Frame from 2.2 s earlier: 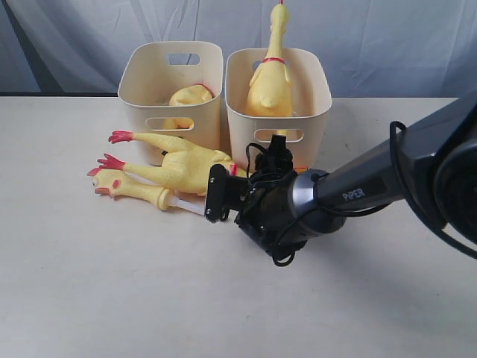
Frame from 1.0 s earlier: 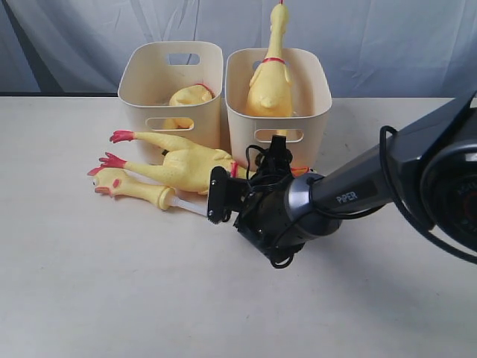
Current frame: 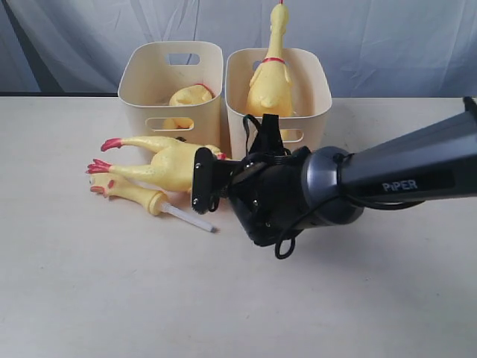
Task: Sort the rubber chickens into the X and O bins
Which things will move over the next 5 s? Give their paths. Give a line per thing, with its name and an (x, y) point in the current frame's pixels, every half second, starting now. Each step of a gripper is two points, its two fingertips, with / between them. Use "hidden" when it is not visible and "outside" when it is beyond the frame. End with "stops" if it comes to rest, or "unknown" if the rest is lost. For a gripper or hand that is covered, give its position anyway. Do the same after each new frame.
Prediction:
whole yellow rubber chicken: (198, 166) (191, 155) (188, 133) (226, 106) (311, 98) (309, 97) (310, 94) (311, 92) (312, 95) stops
robot's right gripper: (265, 168)/(266, 161) (269, 155)/(270, 148) (266, 141)/(268, 134) (280, 119)/(284, 113) (346, 87)/(351, 84) (334, 95)/(338, 93) (340, 89)/(343, 86) (337, 86)/(340, 84) (336, 86)/(339, 83) (333, 101)/(349, 84) (323, 105)/(350, 75)

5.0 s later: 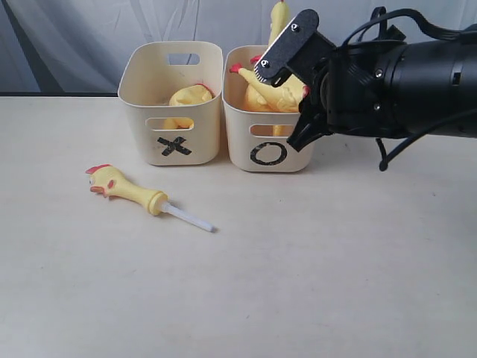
robot's left gripper: outside outside outside outside (0, 152)/(1, 152) (86, 189)/(86, 190) (126, 172)/(123, 187) (144, 175)/(133, 209) (158, 177)/(146, 210) (157, 189)/(148, 214) (161, 189)/(153, 214)
robot's right gripper: (323, 105)/(350, 75) (301, 80)/(327, 56) outside outside outside outside outside outside outside stops

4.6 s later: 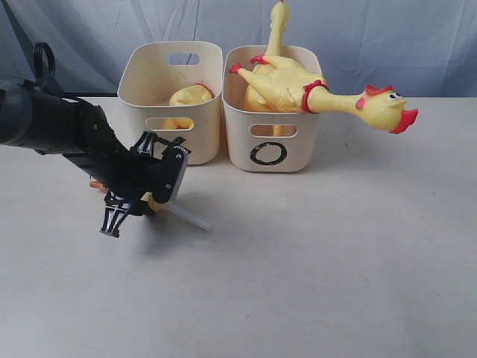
rubber chicken head with white tube: (138, 192) (140, 185) (147, 111) (164, 39) (171, 50) (176, 74) (181, 97) stops
robot's left gripper: (157, 189)/(148, 214) (161, 180)/(156, 206) (161, 102)/(169, 129) outside/(196, 17) (187, 12)/(208, 26) (166, 59)/(187, 66) (163, 63)/(189, 73) (160, 41)/(185, 51) (157, 40)/(157, 40) (95, 38)/(96, 38) (51, 55)/(52, 55)

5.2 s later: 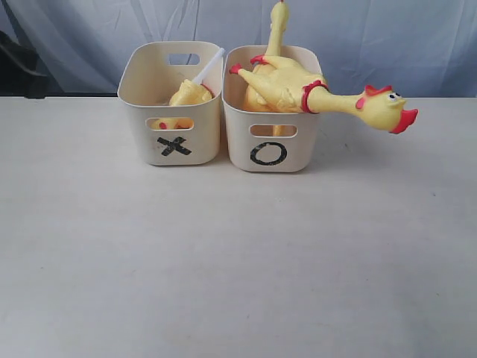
robot's left gripper: (32, 57)/(32, 57) outside outside outside outside outside outside outside outside outside outside

